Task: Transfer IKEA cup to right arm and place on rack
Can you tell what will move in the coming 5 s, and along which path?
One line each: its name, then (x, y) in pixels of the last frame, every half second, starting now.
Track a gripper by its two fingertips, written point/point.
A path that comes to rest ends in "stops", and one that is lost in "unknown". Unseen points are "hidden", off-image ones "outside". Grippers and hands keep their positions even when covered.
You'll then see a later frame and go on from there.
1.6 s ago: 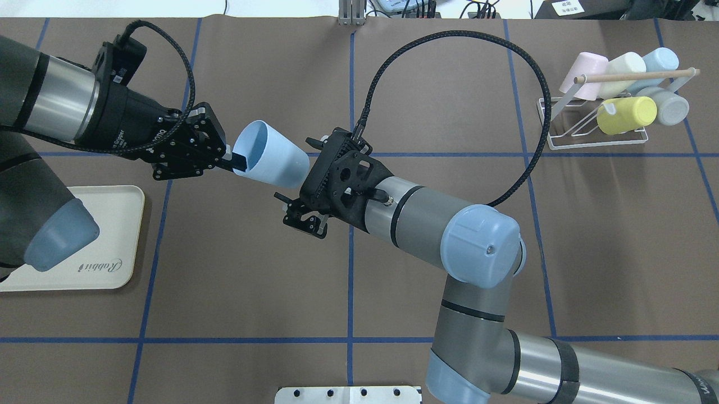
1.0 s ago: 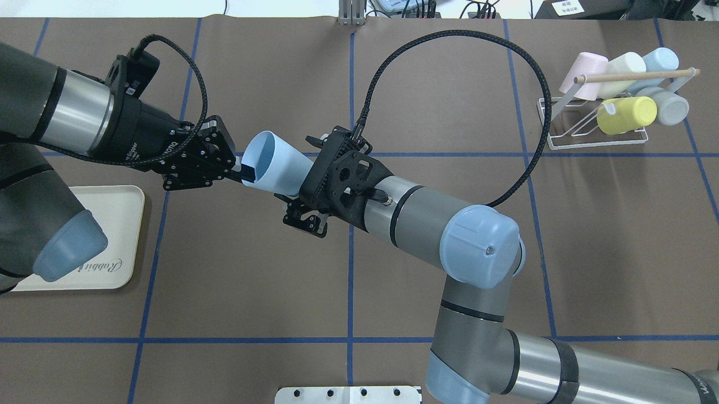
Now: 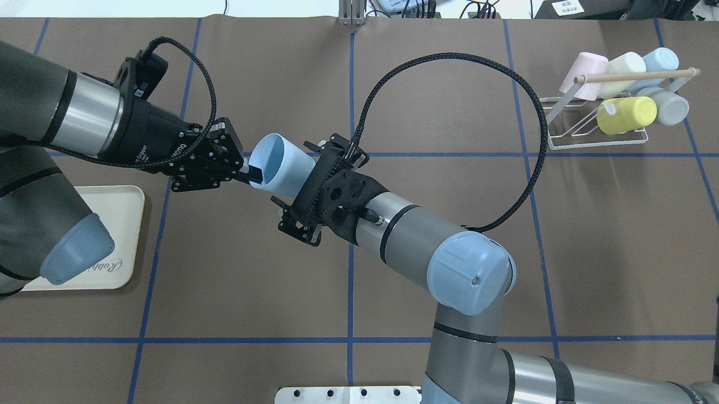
light blue cup: (284, 167) (284, 168) (284, 169) (296, 152) (323, 131) (398, 116) (491, 105) (580, 95) hidden hidden hidden
robot's left gripper: (260, 177)/(260, 177) (260, 177)/(260, 177) (243, 183)/(266, 163) (203, 171)/(237, 142) (131, 157)/(168, 140) (10, 147)/(53, 151) outside stops
robot's right gripper: (277, 197)/(307, 147) (276, 193)/(300, 151) (277, 191)/(299, 154) (286, 179)/(309, 144) (320, 158)/(344, 126) (388, 135)/(411, 104) (484, 123)/(502, 92) (593, 117)/(602, 82) (672, 100)/(668, 63) (668, 105)/(657, 71) (667, 111)/(653, 77)

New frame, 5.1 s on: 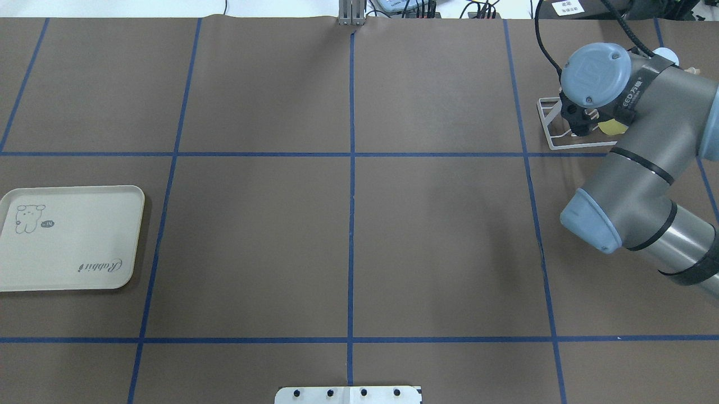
robot's right gripper: (667, 112)/(653, 77) (665, 109)/(650, 75) (657, 103)/(640, 67) (655, 101)/(640, 56) (662, 103)/(662, 56) (709, 104)/outside outside outside outside outside outside

